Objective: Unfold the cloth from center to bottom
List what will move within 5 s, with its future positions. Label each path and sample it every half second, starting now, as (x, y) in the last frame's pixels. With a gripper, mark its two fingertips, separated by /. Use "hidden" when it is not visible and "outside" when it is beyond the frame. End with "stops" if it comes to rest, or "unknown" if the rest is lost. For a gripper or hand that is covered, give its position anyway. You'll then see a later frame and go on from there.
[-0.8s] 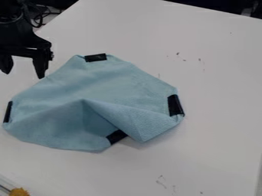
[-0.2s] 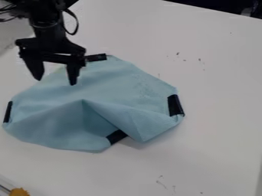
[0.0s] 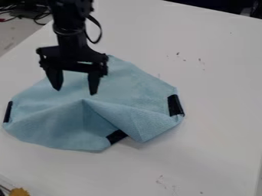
light blue cloth: (96, 106) (96, 106) (96, 106) (96, 106) (96, 106) (96, 106) (96, 106) (96, 107) (97, 113) (97, 119) (98, 125)
black robot gripper: (58, 90)/(93, 95) (83, 116)/(118, 119) (98, 133)/(133, 135) (97, 136)/(130, 139) (97, 140)/(127, 142) (96, 143)/(125, 145) (95, 143)/(123, 145) (96, 145)/(111, 145) (98, 150)/(111, 151) (101, 155)/(111, 156) (104, 160)/(111, 161)

